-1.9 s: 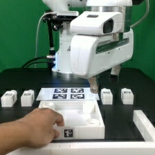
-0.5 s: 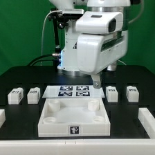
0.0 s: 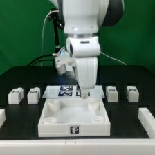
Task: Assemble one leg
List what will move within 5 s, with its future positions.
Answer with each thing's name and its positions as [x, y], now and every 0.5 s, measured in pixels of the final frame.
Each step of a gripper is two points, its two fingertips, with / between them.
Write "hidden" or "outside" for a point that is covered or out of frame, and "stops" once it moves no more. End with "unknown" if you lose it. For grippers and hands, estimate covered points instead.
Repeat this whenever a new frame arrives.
white square tabletop: [74, 117] [74, 117] [74, 118] [74, 119] [91, 123] [107, 125] [113, 126] stops
gripper: [82, 99]/[78, 90] [78, 111]/[77, 100] [77, 107]/[77, 103] [77, 106]/[76, 105] [89, 109]/[89, 108] [110, 113]/[109, 112] [111, 114]/[110, 111] [112, 119]/[109, 107] [112, 120]/[109, 107] [116, 94]/[118, 84] [126, 91]/[140, 84]

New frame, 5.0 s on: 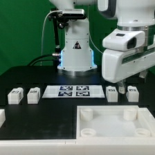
white table leg with tags: [133, 94] [133, 94] [133, 94] [133, 94] [133, 94] [133, 94] [135, 94] [135, 93] [133, 82] [136, 78] [130, 67]
gripper: [126, 91]/[140, 84] [129, 88]/[151, 85] [129, 87]/[152, 85] [129, 86]/[152, 85] [130, 88]/[152, 87] [127, 94]/[147, 94] [130, 94]/[143, 94] [132, 94]/[141, 94] [129, 83]/[139, 82] [131, 75]/[142, 74] [126, 55]/[139, 54]

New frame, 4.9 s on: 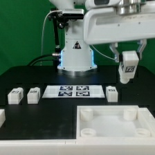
white table leg with tags: [128, 67] [136, 67] [139, 70] [139, 74] [146, 93] [147, 106] [145, 112] [144, 117] [144, 118] stops
gripper: [123, 61]/[135, 59] [133, 51]/[146, 49] [131, 60]/[144, 58] [131, 65]/[145, 64] [141, 81]/outside [139, 96]/[154, 95] [136, 103]/[150, 101] [137, 109]/[151, 107] [135, 110]/[151, 108] [128, 111]/outside [127, 106]/outside

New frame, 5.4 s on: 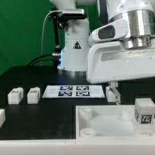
gripper: [125, 103]/outside [125, 111]/outside [135, 113]/[151, 112] [133, 111]/[147, 115] [135, 106]/[138, 113] [134, 103]/[150, 114] [127, 105]/outside [130, 107]/outside [139, 106]/[154, 108] [140, 105]/[151, 111] [144, 105]/[147, 111]

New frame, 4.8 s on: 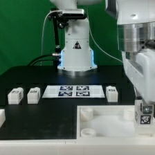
gripper: [143, 105]/[146, 111] [139, 104]/outside [132, 106]/outside [127, 111]/outside [136, 110]/[150, 113] [144, 106]/[145, 113] [142, 105]/[146, 115] [132, 107]/outside [129, 112]/outside [137, 112]/[152, 116] [137, 111]/[142, 117]

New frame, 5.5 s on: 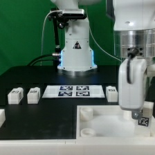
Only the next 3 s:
gripper: [140, 109]/[138, 116] [137, 107]/[153, 120] [132, 109]/outside [133, 113]/outside [137, 113]/[151, 116] [141, 112]/[144, 118] [142, 112]/[139, 117]

